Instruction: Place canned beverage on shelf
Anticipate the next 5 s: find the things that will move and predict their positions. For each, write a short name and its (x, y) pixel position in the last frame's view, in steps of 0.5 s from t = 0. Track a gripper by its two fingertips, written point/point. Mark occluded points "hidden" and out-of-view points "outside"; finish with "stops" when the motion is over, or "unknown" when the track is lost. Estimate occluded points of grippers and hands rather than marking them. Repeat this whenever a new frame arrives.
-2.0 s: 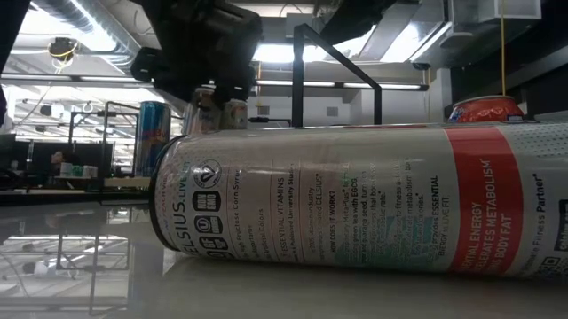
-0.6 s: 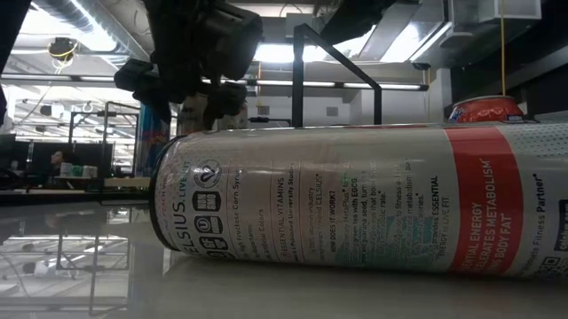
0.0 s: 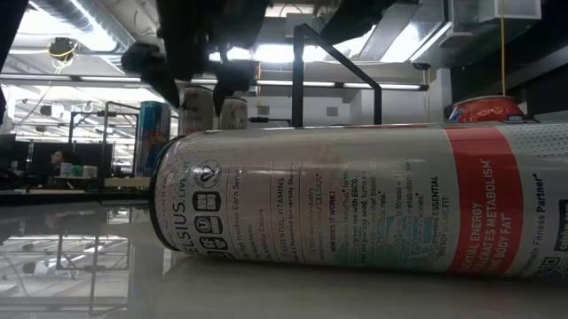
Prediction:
robot's left gripper: (179, 105)/(217, 113) (212, 65)/(241, 76) (225, 50)/(247, 59) (228, 41)/(243, 51) (220, 31)/(230, 42) (217, 44)/(229, 40) (222, 41)/(232, 32) (226, 33)/(237, 20) stops
robot's right gripper: (321, 36)/(324, 46) (322, 37)/(325, 46) (322, 37)/(325, 46) (333, 44)/(333, 51) (370, 17)/(365, 28) outside/(375, 8) outside (368, 13)/(360, 31) (339, 89)/(337, 97) (337, 120)/(333, 127) (338, 137)/(335, 142)

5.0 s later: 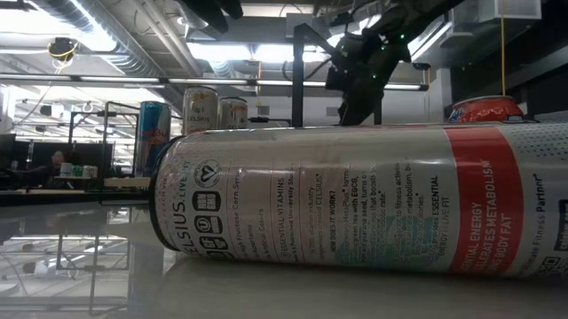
white Celsius Peach Vibe can: hidden hidden hidden hidden (289, 102) (268, 107) (264, 126) (263, 127) (262, 128) (257, 130) (244, 131)
robot's left gripper: (228, 32)/(239, 19) (228, 32)/(239, 19) (227, 33)/(238, 20) (214, 27)/(223, 16) (193, 8)/outside (193, 4)/outside stops
robot's right gripper: (338, 137)/(335, 142) (340, 145)/(337, 147) (338, 144)/(336, 146) (317, 106)/(314, 109) (294, 75)/(292, 83) (272, 86)/(271, 94) (266, 103)/(267, 109) (266, 104)/(267, 111) (265, 107)/(266, 114) (266, 108)/(267, 116) (270, 106)/(271, 114)

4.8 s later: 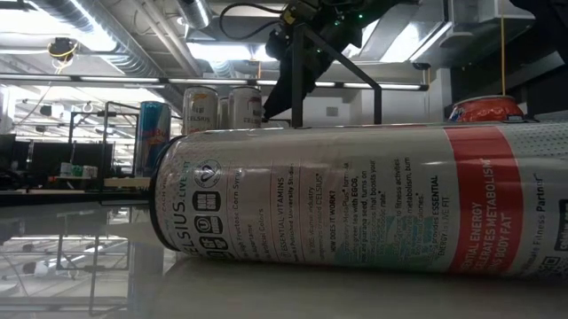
white Celsius can with red band: (377, 199) (377, 199) (377, 199) (377, 199) (377, 199) (378, 199) (379, 199) (373, 190) (342, 149) (305, 49) (274, 7)
robot's left gripper: (195, 3)/outside outside outside (280, 19)/outside (266, 94)/(258, 17) (262, 151)/(252, 125) (247, 212)/(226, 235) (242, 223)/(224, 244) (212, 173)/(175, 163) (192, 47)/outside (176, 4)/outside
robot's right gripper: (266, 107)/(266, 116) (290, 76)/(289, 87) (348, 21)/(340, 39) (376, 8)/(364, 28) (376, 8)/(364, 28) (376, 8)/(364, 28) (376, 8)/(364, 28) (376, 8)/(364, 28) (376, 8)/(364, 28) (376, 8)/(364, 28) (376, 3)/(364, 27)

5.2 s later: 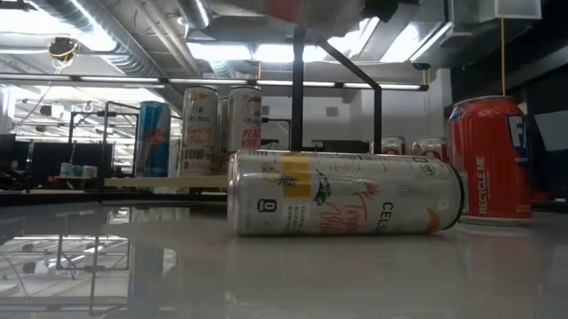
robot's right gripper: outside/(363, 14) outside/(346, 12) outside/(336, 11) outside outside outside outside outside stops

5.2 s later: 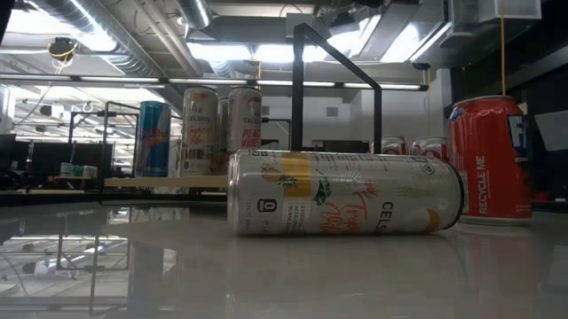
robot's left gripper: outside outside outside outside (189, 6)/outside (288, 14)/outside outside outside outside outside outside
robot's right gripper: outside outside outside/(326, 11) outside/(311, 10) outside outside outside outside outside outside outside

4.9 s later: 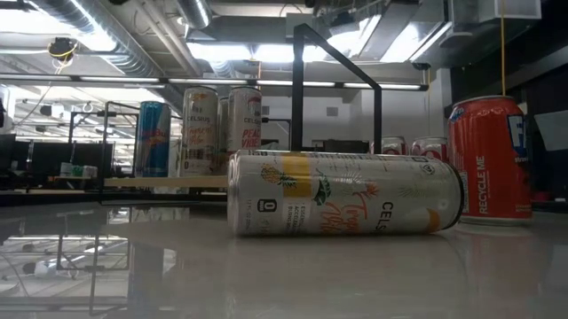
white Celsius can with red band: hidden hidden hidden hidden hidden (230, 26) (209, 85) (204, 114) (205, 123) stops
robot's left gripper: outside outside outside outside outside (240, 18)/(253, 0) (221, 90)/(238, 82) (214, 118)/(231, 115) (216, 122)/(234, 122) stops

